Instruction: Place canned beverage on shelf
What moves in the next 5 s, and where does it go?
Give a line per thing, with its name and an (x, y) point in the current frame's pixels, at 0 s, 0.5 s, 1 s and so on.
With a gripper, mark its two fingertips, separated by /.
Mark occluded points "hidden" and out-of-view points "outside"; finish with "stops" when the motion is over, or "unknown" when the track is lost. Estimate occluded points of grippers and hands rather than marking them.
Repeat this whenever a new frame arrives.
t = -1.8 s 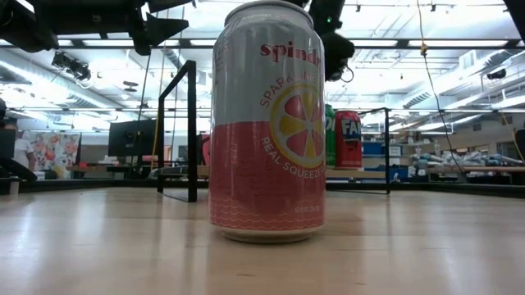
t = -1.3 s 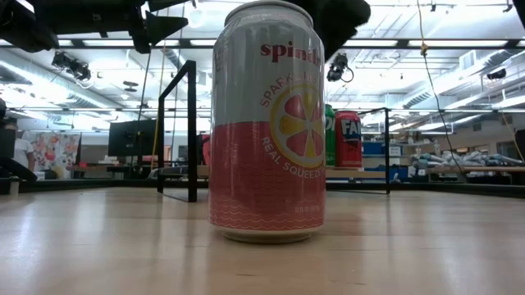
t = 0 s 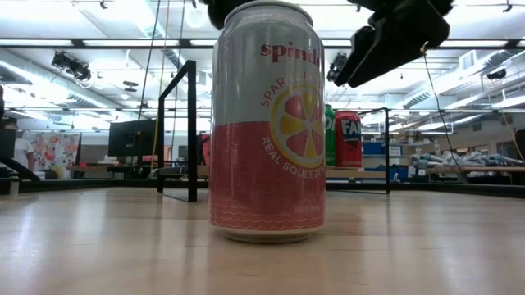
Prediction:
robot's left gripper: (269, 36)/(274, 15) (266, 60)/(271, 30) (257, 107)/(258, 91) (249, 131)/(242, 128) (252, 134)/(250, 130) (280, 90)/(287, 79) (258, 109)/(265, 106) (257, 115)/(254, 114) (255, 124)/(253, 121) stops
robot's right gripper: (349, 85)/(336, 84) (344, 93)/(338, 86) (343, 95)/(337, 87) (345, 101)/(337, 94) (350, 109)/(338, 102) (349, 116)/(340, 106) (350, 114)/(339, 107) stops

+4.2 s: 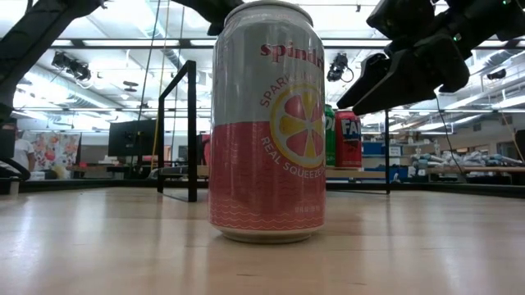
robot's left gripper: (254, 125)/(253, 122) (255, 124)/(251, 121) (257, 123)/(253, 120) (256, 121)/(250, 122) (260, 108)/(252, 112) (272, 71)/(274, 56) (281, 14)/outside (289, 33)/outside (291, 56)/(319, 3) (284, 102)/(302, 72) (284, 124)/(298, 111)
robot's right gripper: (352, 111)/(338, 106) (352, 111)/(338, 106) (353, 111)/(338, 106) (353, 109)/(337, 106) (352, 107)/(337, 105) (352, 107)/(337, 104) (347, 107)/(337, 103) (333, 95)/(328, 91) (335, 91)/(327, 91) stops

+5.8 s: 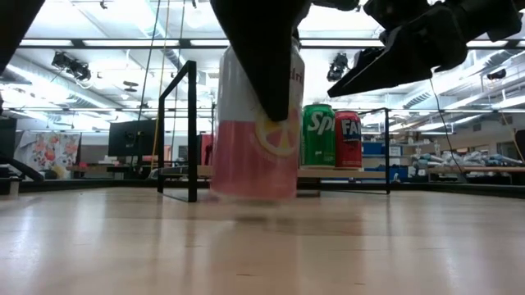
white and pink Spindrift can: (258, 120) (264, 98) (268, 93) (278, 102) (282, 112) (284, 121) (285, 128) (282, 130) (279, 132) stops
robot's left gripper: (282, 121)/(283, 117) (280, 92)/(278, 92) (282, 92)/(281, 93) (288, 103)/(290, 101) (293, 108)/(297, 105) (296, 123)/(300, 120) (292, 127)/(296, 125) (287, 128)/(290, 126) (284, 126)/(287, 127) (287, 105)/(291, 105) (307, 76)/(313, 67)
robot's right gripper: (344, 89)/(328, 93) (348, 104)/(337, 100) (351, 111)/(340, 104) (358, 116)/(344, 109) (363, 120)/(348, 113) (368, 118)/(352, 110) (367, 115)/(351, 107) (367, 116)/(351, 108) (367, 116)/(351, 108) (367, 115)/(350, 107) (385, 119)/(360, 111)

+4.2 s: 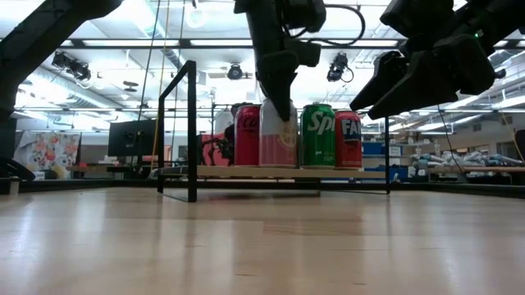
red Fanta can: hidden hidden hidden hidden hidden hidden hidden (471, 114) (443, 114) (407, 115) (372, 115)
robot's left gripper: (284, 120)/(287, 121) (293, 88)/(299, 86) (307, 76)/(311, 65) (311, 94)/(308, 81) (296, 115)/(286, 113) (308, 114)/(309, 109) (313, 108)/(313, 104) (317, 46)/(317, 30) (306, 100)/(309, 100) (332, 99)/(355, 85) (335, 99)/(361, 92)
robot's right gripper: (367, 115)/(351, 108) (367, 114)/(350, 107) (399, 86)/(371, 90) (483, 71)/(428, 95) outside/(504, 96) outside outside outside/(457, 114) (416, 93)/(379, 102) (376, 91)/(349, 98) (358, 95)/(347, 104)

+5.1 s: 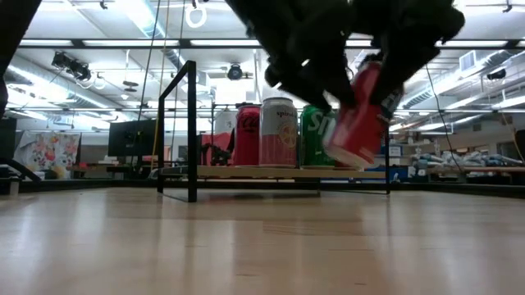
red Fanta can: (365, 116) (380, 150) (381, 152) (380, 152) (376, 152) (377, 152) (383, 152) (377, 153) (376, 153) (365, 147) (318, 118)
robot's left gripper: (331, 106)/(357, 101) (309, 124)/(330, 122) (312, 122)/(333, 119) (335, 98)/(363, 86) (322, 76)/(349, 60) (327, 46)/(355, 23) (367, 62)/(394, 42) (372, 86)/(400, 63) (380, 119)/(400, 113) (379, 124)/(395, 119) (347, 97)/(364, 81)
robot's right gripper: (366, 101)/(354, 111) (387, 146)/(365, 147) (376, 107)/(352, 115) (392, 88)/(377, 96) (384, 108)/(379, 112) (387, 113)/(379, 114) (403, 81)/(390, 84) (415, 102)/(401, 100) (415, 113)/(403, 109) (416, 114)/(402, 111) (420, 114)/(402, 113)

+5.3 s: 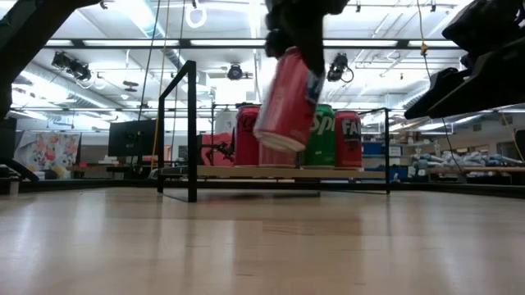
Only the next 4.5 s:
red Fanta can: (290, 100) (256, 79) (233, 81) (212, 89) (210, 100) (218, 109) (226, 119) (230, 126) (228, 126) (225, 128)
robot's left gripper: (311, 84)/(324, 70) (272, 66)/(279, 55) (253, 70)/(257, 66) (235, 78)/(237, 76) (224, 85)/(229, 82) (224, 101)/(226, 98) (238, 99)/(239, 92) (248, 106)/(240, 105) (246, 108)/(236, 108) (245, 101)/(236, 105)
robot's right gripper: (426, 114)/(404, 116) (428, 122)/(406, 121) (430, 125)/(406, 125) (433, 134)/(410, 133) (429, 125)/(406, 126) (425, 117)/(402, 120) (427, 119)/(403, 121) stops

